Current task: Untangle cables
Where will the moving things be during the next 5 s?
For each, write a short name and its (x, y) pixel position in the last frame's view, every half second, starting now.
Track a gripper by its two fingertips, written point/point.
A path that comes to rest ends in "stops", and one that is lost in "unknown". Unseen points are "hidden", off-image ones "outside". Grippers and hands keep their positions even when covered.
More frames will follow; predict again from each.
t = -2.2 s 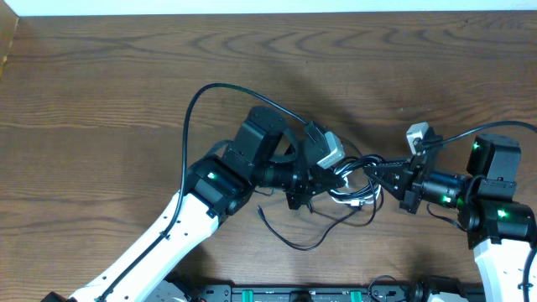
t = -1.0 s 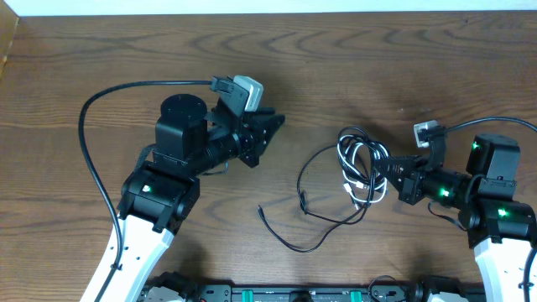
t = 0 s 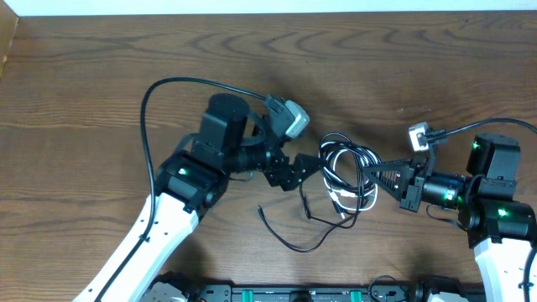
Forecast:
white cable: (349, 178) (346, 185) (346, 186) (347, 185) (349, 186) (348, 182) (344, 168) (331, 161) (329, 168) (332, 176) (338, 173)
robot's left gripper: (307, 134)/(327, 164) (316, 138)/(331, 161) (324, 135)/(327, 139) (319, 143)/(337, 173) (331, 150)/(341, 177) (336, 157)/(336, 159) (326, 148)/(327, 149) (319, 143)/(320, 145) (317, 150)/(318, 152) (322, 158)/(322, 160) (328, 155)/(329, 157)
robot's right gripper: (365, 169)/(365, 169) (362, 175)/(362, 175) (362, 176)/(362, 176) (362, 176)/(362, 176) (361, 179)/(361, 179) (361, 177)/(361, 177) (375, 172)/(375, 172) (393, 176)/(398, 177) (374, 165)/(384, 161) (368, 163)/(378, 155) (356, 164)/(361, 160)

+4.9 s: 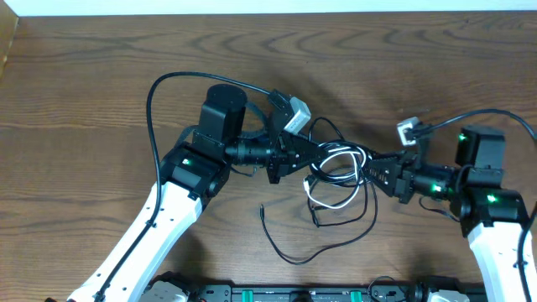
black cable: (337, 182) (337, 186) (342, 182) (334, 180) (326, 178) (303, 178) (307, 178) (311, 182) (315, 185) (327, 180) (353, 166)
white cable: (336, 173) (342, 174) (351, 164) (342, 161) (333, 159) (276, 152) (285, 149) (297, 153) (304, 156) (319, 150) (356, 135)
robot's left gripper: (327, 152)/(328, 154) (331, 169)/(331, 171) (326, 152)/(326, 154) (278, 118)/(278, 119) (260, 119)/(261, 119) (268, 137)/(269, 138) (305, 141)/(306, 142) (309, 158)/(309, 160) (310, 161)/(309, 163) (310, 161)/(310, 163) (303, 161)/(303, 162)
robot's right gripper: (359, 166)/(364, 161) (368, 152)/(374, 153) (388, 165)/(399, 169) (418, 177)/(430, 184) (393, 161)/(396, 163) (349, 147)/(354, 144) (328, 170)/(338, 173) (336, 158)/(350, 163) (321, 158)/(336, 163) (337, 161)/(337, 161) (385, 126)/(385, 126)

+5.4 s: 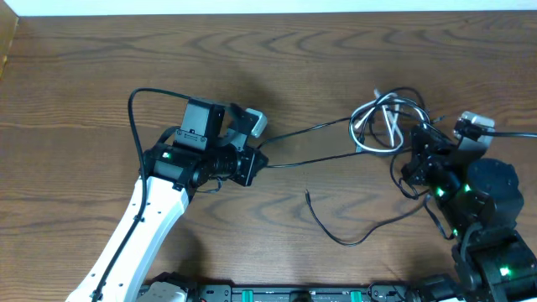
black cable: (374, 155) (379, 163) (368, 171) (344, 188) (330, 196) (325, 194) (321, 189) (320, 180) (324, 166) stops
white cable: (385, 122) (385, 140) (361, 148) (333, 169) (321, 178) (313, 175) (305, 167) (302, 157) (311, 139) (303, 139) (304, 142)
robot's left gripper: (266, 159)/(267, 160) (241, 145)/(269, 151) (287, 153)/(302, 174) (302, 146)/(315, 175) (313, 152)/(320, 165) (313, 155)/(314, 156) (292, 138)/(293, 139) (274, 109)/(276, 109) (255, 103)/(257, 104) (247, 103)/(249, 104) (252, 106)/(254, 106)
robot's right gripper: (417, 128)/(417, 128) (412, 141)/(412, 141) (381, 147)/(381, 147) (350, 165)/(350, 165) (341, 176)/(341, 176) (355, 176)/(355, 176) (362, 186)/(362, 186) (381, 197)/(381, 197) (408, 194)/(408, 194) (398, 186)/(400, 187) (398, 187)/(398, 187)

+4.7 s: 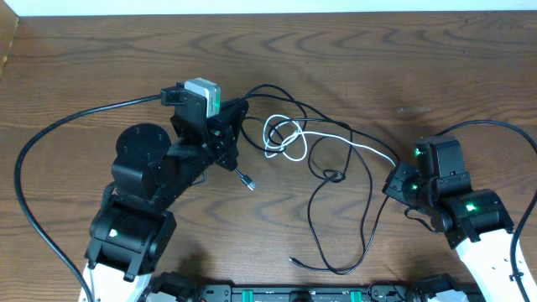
white cable: (300, 138) (307, 145) (317, 153) (313, 157) (291, 156) (292, 152) (296, 157) (296, 159) (294, 157) (295, 158) (304, 162)
robot's left gripper: (246, 102)/(248, 103) (254, 107)/(256, 108) (254, 114)/(256, 115) (261, 121)/(263, 122) (271, 107)/(272, 107) (288, 99)/(289, 98) (293, 92)/(294, 92) (294, 92)/(294, 90) stops
robot's right gripper: (392, 179)/(394, 179) (405, 189)/(405, 189) (425, 172)/(425, 172) (418, 165)/(421, 167) (394, 186)/(405, 192) (360, 174)/(377, 178) (334, 179)/(353, 171) (320, 182)/(339, 160) (306, 171)/(325, 148) (298, 168)/(314, 144) (329, 157)/(329, 157)

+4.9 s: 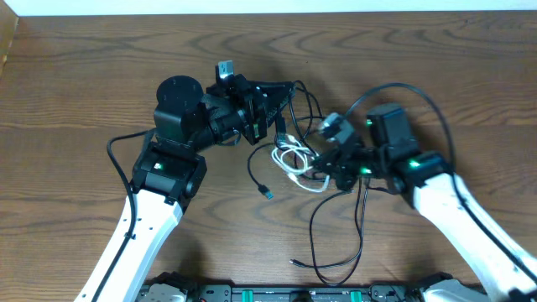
black cable: (317, 168) (318, 173) (313, 174) (307, 174) (307, 169) (306, 166) (305, 164) (305, 164) (307, 165) (310, 165) (314, 166)
white cable: (297, 163) (331, 159) (307, 148) (268, 136) (278, 133) (281, 136) (282, 138) (283, 138) (294, 143) (313, 150) (331, 158)
robot's left gripper: (294, 88)/(294, 87) (268, 114)/(269, 113) (209, 120)/(211, 119) (264, 97)/(265, 96) (276, 76)/(276, 75) (273, 73)/(272, 71) stops
robot's right gripper: (314, 162)/(314, 162) (394, 151)/(394, 151) (461, 150)/(461, 150) (397, 166)/(412, 164) (369, 163)/(382, 167) (319, 167)/(332, 161) (292, 162)/(311, 157) (285, 151)/(304, 145) (280, 141)/(297, 135) (285, 162)/(285, 162) (357, 175)/(357, 175)

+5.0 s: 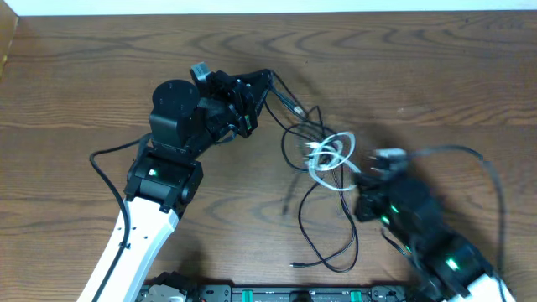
black cable: (314, 166) (318, 176) (321, 185) (318, 189) (316, 190) (316, 188) (315, 185) (305, 185) (301, 184) (305, 185) (306, 189)
white cable: (331, 158) (342, 159) (352, 160) (349, 158) (347, 156) (340, 162) (360, 170) (356, 177) (351, 179) (364, 184) (363, 184)
robot's left gripper: (271, 75)/(271, 73) (261, 113)/(273, 88) (292, 132)/(324, 134) (302, 144)/(334, 155) (301, 149)/(334, 153) (315, 154)/(317, 154) (304, 153)/(305, 152) (262, 151)/(263, 150) (255, 151)/(257, 150) (292, 149)/(315, 132) (304, 162)/(329, 140)
robot's right gripper: (357, 175)/(357, 175) (408, 178)/(408, 178) (378, 156)/(378, 156) (366, 143)/(366, 143) (363, 142)/(363, 142) (361, 143)/(361, 143) (412, 172)/(412, 172) (450, 195)/(450, 195) (431, 189)/(431, 189) (413, 188)/(413, 188) (412, 191)/(412, 191)

